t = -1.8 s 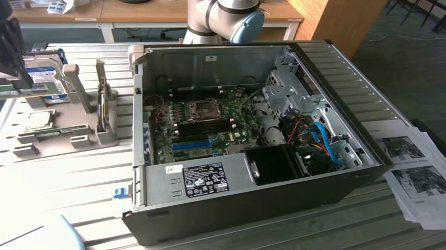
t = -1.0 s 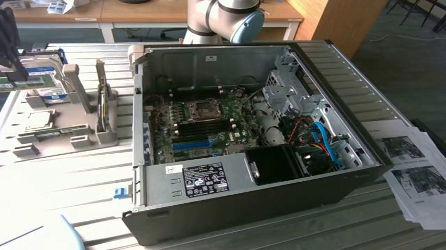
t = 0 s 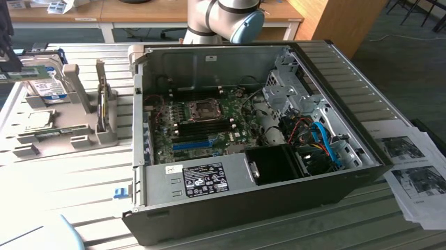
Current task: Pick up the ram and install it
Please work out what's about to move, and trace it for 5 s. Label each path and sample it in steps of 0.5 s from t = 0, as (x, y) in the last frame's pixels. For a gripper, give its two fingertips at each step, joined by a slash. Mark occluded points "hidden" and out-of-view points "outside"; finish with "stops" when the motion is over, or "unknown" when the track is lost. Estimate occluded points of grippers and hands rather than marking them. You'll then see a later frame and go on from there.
green RAM stick: (4, 74) (2, 71) (1, 69) (2, 68) (3, 68) (3, 68) (9, 68) (14, 68) (19, 68) (24, 68) (28, 68)
black robot gripper: (13, 72)/(14, 69) (10, 68)/(11, 66) (9, 66)/(10, 63) (10, 66)/(11, 63) (11, 65)/(13, 63) (13, 65)/(14, 63) (19, 65)/(20, 63) (26, 65)/(28, 63) (32, 65)/(33, 62) (37, 65)/(39, 62) (42, 65)/(43, 62)

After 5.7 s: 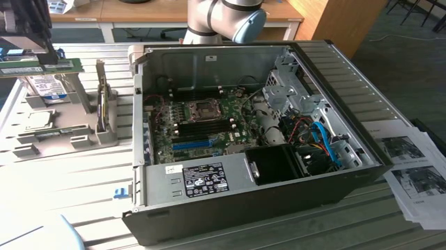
green RAM stick: (34, 67) (38, 67) (43, 67) (47, 67) (52, 67) (57, 67) (62, 67) (67, 67) (71, 67) (75, 66) (80, 66)
black robot gripper: (49, 65)/(50, 62) (53, 64)/(55, 62) (58, 64)/(59, 61) (63, 64)/(64, 61) (67, 64)/(68, 61) (72, 64)/(73, 61) (78, 63)/(78, 60) (82, 63)/(83, 60) (87, 63)/(87, 60) (90, 63)/(91, 60) (95, 63)/(96, 60)

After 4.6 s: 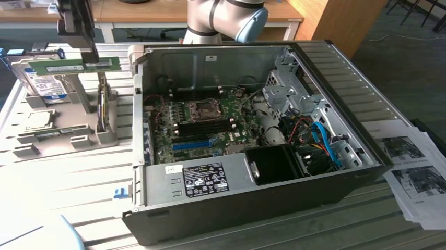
green RAM stick: (76, 66) (81, 66) (86, 66) (92, 65) (97, 65) (103, 65) (108, 65) (114, 65) (120, 65) (125, 65) (131, 64)
black robot gripper: (91, 63)/(92, 60) (96, 63)/(97, 60) (101, 63)/(102, 60) (107, 63)/(108, 60) (112, 63)/(113, 60) (118, 62)/(118, 59) (123, 62)/(124, 59) (128, 62)/(129, 59) (134, 62)/(134, 59) (140, 61)/(140, 58) (146, 61)/(146, 58)

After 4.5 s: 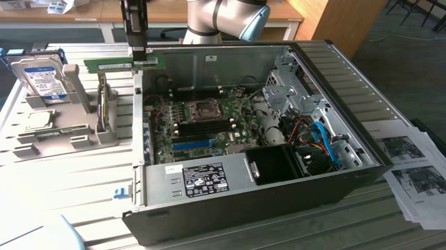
green RAM stick: (125, 65) (131, 64) (137, 64) (142, 64) (148, 64) (152, 64) (157, 63) (162, 63) (166, 63) (171, 63) (175, 63)
black robot gripper: (140, 61)/(140, 58) (146, 61)/(146, 58) (151, 61)/(151, 58) (157, 61)/(157, 58) (162, 60)/(162, 58) (167, 60)/(167, 57) (172, 60)/(172, 57) (177, 60)/(177, 57) (181, 59)/(181, 57) (186, 59)/(186, 56) (191, 59)/(191, 56)

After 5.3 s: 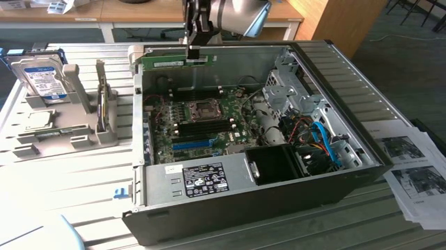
green RAM stick: (178, 63) (183, 62) (188, 62) (191, 62) (195, 62) (199, 62) (200, 62) (200, 62) (200, 64) (200, 66) (200, 68)
black robot gripper: (193, 59)/(193, 56) (198, 59)/(198, 56) (203, 59)/(202, 56) (207, 59)/(206, 56) (210, 58)/(210, 56) (214, 58)/(213, 56) (215, 58)/(215, 56) (215, 59)/(215, 56) (215, 60)/(215, 57) (215, 63)/(215, 60) (215, 65)/(215, 62)

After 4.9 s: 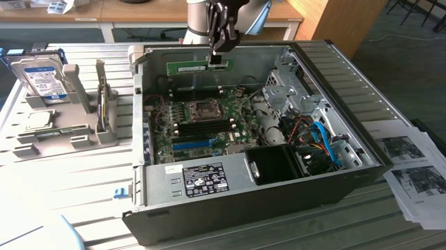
green RAM stick: (200, 67) (200, 70) (200, 73) (201, 75) (201, 76) (201, 76) (203, 76) (206, 76) stops
black robot gripper: (215, 65)/(215, 62) (215, 67)/(215, 64) (215, 69)/(215, 67) (215, 71)/(215, 69) (215, 73)/(215, 70) (215, 73)/(215, 70) (218, 73)/(217, 70) (220, 73)/(220, 70) stops

